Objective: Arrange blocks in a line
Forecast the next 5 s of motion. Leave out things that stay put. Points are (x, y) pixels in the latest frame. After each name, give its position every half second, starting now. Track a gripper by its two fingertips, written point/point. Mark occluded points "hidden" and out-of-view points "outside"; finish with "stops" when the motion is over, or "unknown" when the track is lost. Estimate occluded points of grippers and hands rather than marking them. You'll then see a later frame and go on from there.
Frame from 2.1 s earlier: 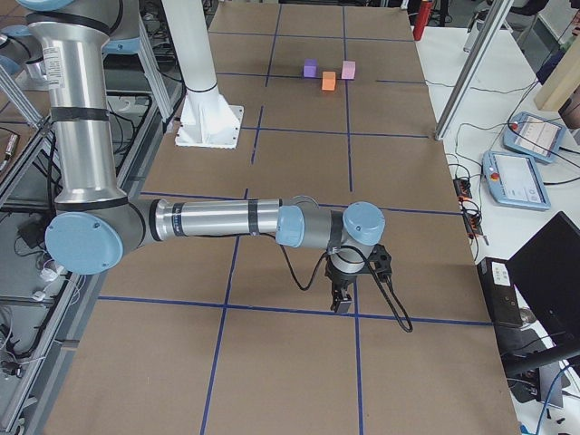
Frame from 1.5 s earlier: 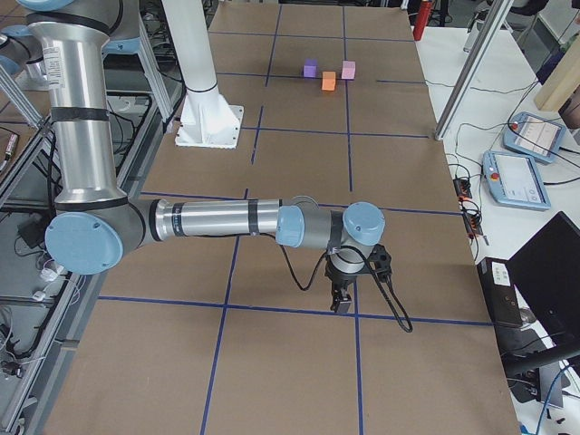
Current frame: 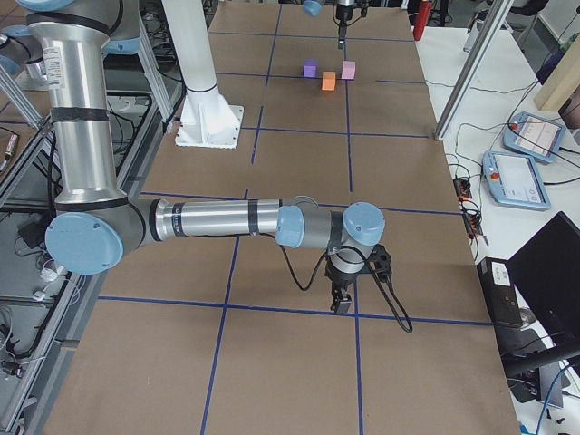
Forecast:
orange block: (329, 82) (329, 82) (329, 82) (329, 82) (329, 82) (329, 81) (330, 79) (331, 77) (334, 71) stops
robot's left gripper: (336, 46)/(335, 52) (325, 65)/(324, 72) (323, 70)/(323, 78) (322, 74)/(322, 83) (322, 76)/(322, 85) (323, 77)/(323, 86) (324, 80)/(324, 86) (326, 78)/(326, 83) (331, 66)/(331, 72) (330, 61)/(330, 66) (327, 61)/(327, 67)

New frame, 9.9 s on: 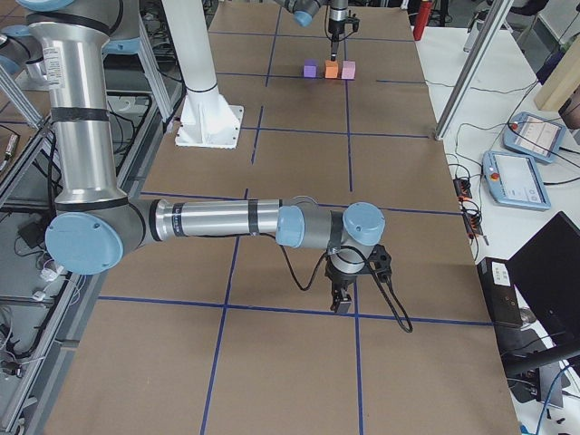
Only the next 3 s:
robot's left gripper: (329, 55)/(329, 63) (336, 42)/(336, 50) (342, 15)/(340, 24) outside/(337, 4) outside/(328, 5) stops

